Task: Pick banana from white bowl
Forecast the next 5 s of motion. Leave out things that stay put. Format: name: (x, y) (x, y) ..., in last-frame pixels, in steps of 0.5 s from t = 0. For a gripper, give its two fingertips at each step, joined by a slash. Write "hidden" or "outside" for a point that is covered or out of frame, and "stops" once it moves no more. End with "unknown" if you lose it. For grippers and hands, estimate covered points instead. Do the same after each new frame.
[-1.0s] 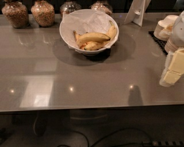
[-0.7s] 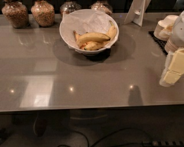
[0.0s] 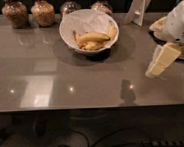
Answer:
robot gripper: (151, 76)/(148, 73) (137, 64)/(135, 61) (124, 52)/(121, 49) (112, 43)/(110, 40) (100, 40)/(99, 38) (89, 39)/(88, 36) (83, 37)/(83, 34) (82, 38)/(82, 34) (81, 41)/(83, 34) (82, 42)/(84, 35) (83, 44)/(85, 36)

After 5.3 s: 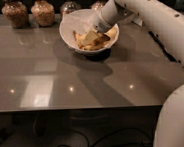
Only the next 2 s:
yellow banana: (93, 38) (93, 38) (93, 37) (95, 32) (97, 26)
robot gripper: (83, 44)/(85, 37) (83, 44)/(85, 36) (84, 43)/(85, 36) (85, 37)/(87, 30) (87, 28)/(89, 21)

